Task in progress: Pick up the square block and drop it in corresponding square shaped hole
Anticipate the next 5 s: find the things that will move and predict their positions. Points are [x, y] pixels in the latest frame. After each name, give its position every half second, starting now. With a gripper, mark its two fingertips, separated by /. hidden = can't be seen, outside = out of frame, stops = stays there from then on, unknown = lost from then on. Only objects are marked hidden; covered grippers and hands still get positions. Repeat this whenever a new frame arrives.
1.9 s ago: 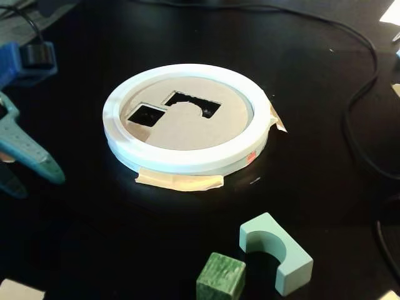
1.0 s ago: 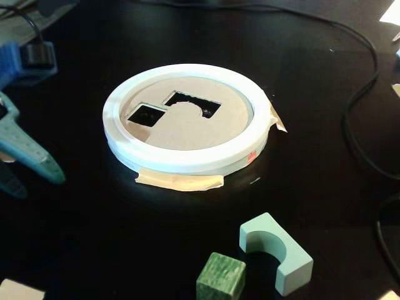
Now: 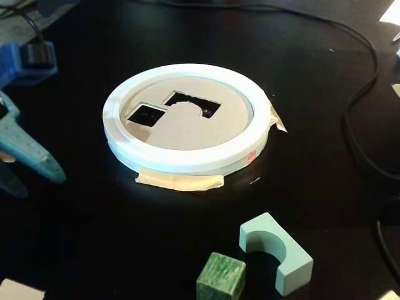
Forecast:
green cube block: [221, 279] [221, 279] [221, 279] [221, 279] [221, 279] [221, 279] [213, 277] [204, 275] [198, 273] [181, 187] [189, 43]
gripper: [37, 203]/[69, 193] [66, 176]/[88, 150] [85, 91]/[112, 50] [159, 186]/[214, 185] [171, 253]/[227, 271] [182, 258]/[238, 277] [193, 276]/[249, 296] [194, 277]/[225, 288] [194, 277]/[217, 285] [173, 186]/[196, 193] [182, 44]/[203, 42]

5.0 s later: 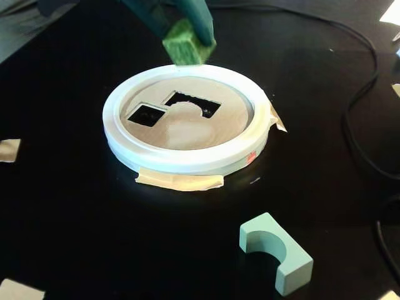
green cube block: [189, 43] [157, 45] [130, 75] [137, 84] [141, 95] [146, 107] [145, 109] [145, 110] stops
gripper: [182, 44]/[203, 42] [146, 54]/[165, 56] [105, 89]/[123, 95] [133, 84]/[151, 86] [133, 99]/[151, 102] [140, 97]/[166, 101] [128, 99]/[169, 107] [133, 92]/[176, 100] [149, 108]/[192, 114] [142, 126]/[185, 134] [150, 124]/[194, 132]

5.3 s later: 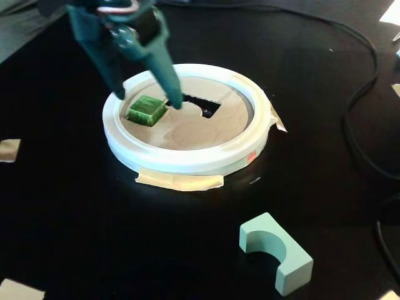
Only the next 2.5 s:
gripper: [126, 101]/[172, 110] [33, 138]/[62, 141] [16, 215]/[35, 206] [13, 237]/[35, 237] stops

